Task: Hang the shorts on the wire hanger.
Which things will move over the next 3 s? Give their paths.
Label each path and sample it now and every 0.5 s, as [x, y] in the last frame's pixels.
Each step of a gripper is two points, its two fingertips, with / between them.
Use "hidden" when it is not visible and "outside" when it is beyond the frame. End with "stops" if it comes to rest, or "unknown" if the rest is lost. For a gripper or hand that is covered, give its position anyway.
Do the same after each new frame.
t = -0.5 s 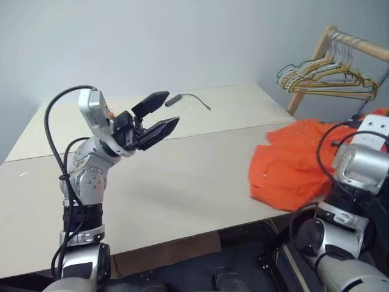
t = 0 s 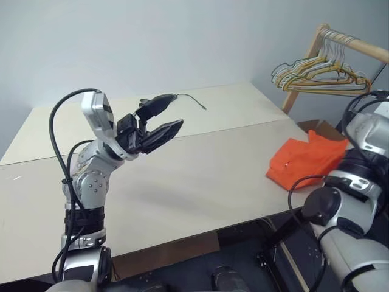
orange shorts: [322, 161] [325, 162] [326, 162] [326, 162] [326, 162] [332, 165] [340, 172]
left gripper: [177, 96]/[184, 120] [179, 97]/[186, 123] [180, 98]/[188, 125] [180, 100]/[189, 127] [178, 103]/[188, 130] [156, 132]/[168, 154] [140, 157]/[155, 177]
right gripper: outside outside outside outside [301, 68]/[338, 65] [255, 115]/[281, 103] [221, 155]/[236, 136]

